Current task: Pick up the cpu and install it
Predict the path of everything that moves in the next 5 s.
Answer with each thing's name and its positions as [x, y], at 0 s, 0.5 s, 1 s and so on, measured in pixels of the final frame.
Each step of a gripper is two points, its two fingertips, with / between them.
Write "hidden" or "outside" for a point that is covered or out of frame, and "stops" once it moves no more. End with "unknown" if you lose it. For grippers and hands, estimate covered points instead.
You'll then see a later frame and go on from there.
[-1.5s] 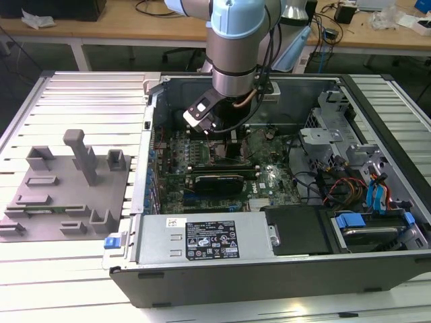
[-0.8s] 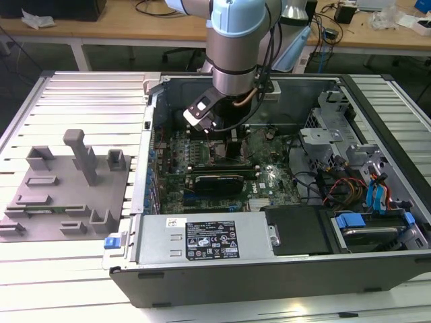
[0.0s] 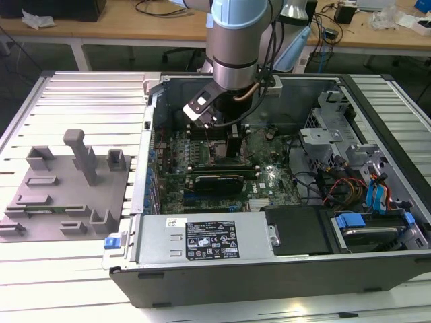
gripper: [230, 157]/[228, 141] [230, 157]/[228, 141] [230, 154]/[228, 146] [229, 151]/[229, 149] [229, 150]/[229, 150] [228, 152]/[228, 152] [228, 152]/[228, 152] [228, 152]/[228, 152] [228, 152]/[228, 152] [229, 151]/[229, 150] [229, 146]/[229, 146]

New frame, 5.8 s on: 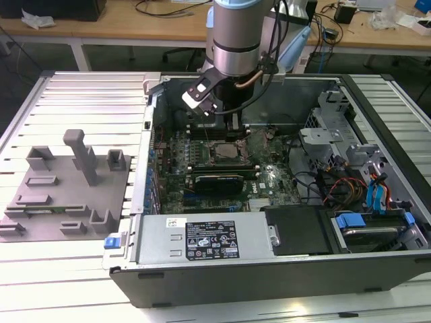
gripper: [230, 142]/[230, 142] [230, 139]/[230, 139] [229, 139]/[229, 139] [228, 139]/[228, 139] [228, 139]/[228, 139] [228, 139]/[228, 139] [227, 139]/[227, 139] [227, 139]/[227, 139] [227, 139]/[227, 138] [228, 135]/[228, 134] [228, 130]/[228, 130]

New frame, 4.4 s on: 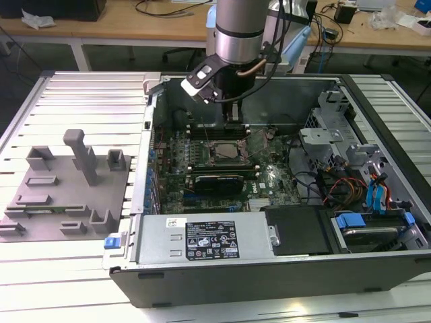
gripper: [228, 136]/[228, 135] [228, 131]/[228, 130] [229, 128]/[229, 128] [229, 128]/[229, 128] [231, 128]/[231, 128] [234, 128]/[234, 128] [239, 128]/[239, 128] [244, 128]/[244, 128] [253, 128]/[253, 127] [259, 127]/[259, 127] [267, 127]/[267, 127]

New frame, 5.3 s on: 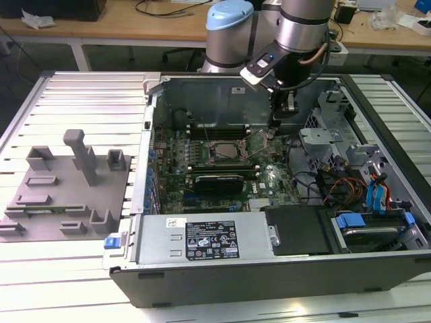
gripper: [271, 127]/[271, 127] [276, 127]/[276, 127] [276, 129]/[276, 128] [276, 130]/[276, 130] [276, 131]/[276, 131] [276, 132]/[276, 132] [275, 134]/[275, 134] [274, 137]/[274, 137] [273, 141]/[272, 141] stops

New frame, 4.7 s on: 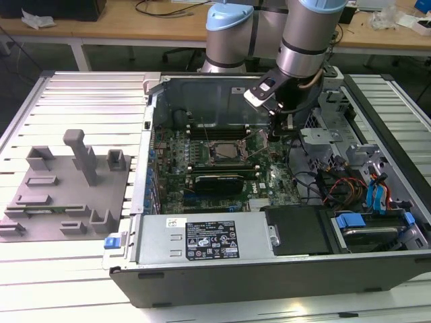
metal CPU socket retention plate: [256, 143] [255, 143] [254, 143] [254, 142] [254, 142] [253, 141] [249, 140] [245, 140] [238, 143] [229, 149] [227, 151]
gripper: [272, 141]/[272, 141] [270, 141]/[270, 141] [269, 141]/[268, 141] [268, 140]/[268, 140] [268, 140]/[268, 140] [267, 140]/[267, 140] [262, 139]/[262, 139] [256, 139]/[256, 139] [249, 138]/[248, 138] [244, 138]/[244, 138] [243, 139]/[243, 138]

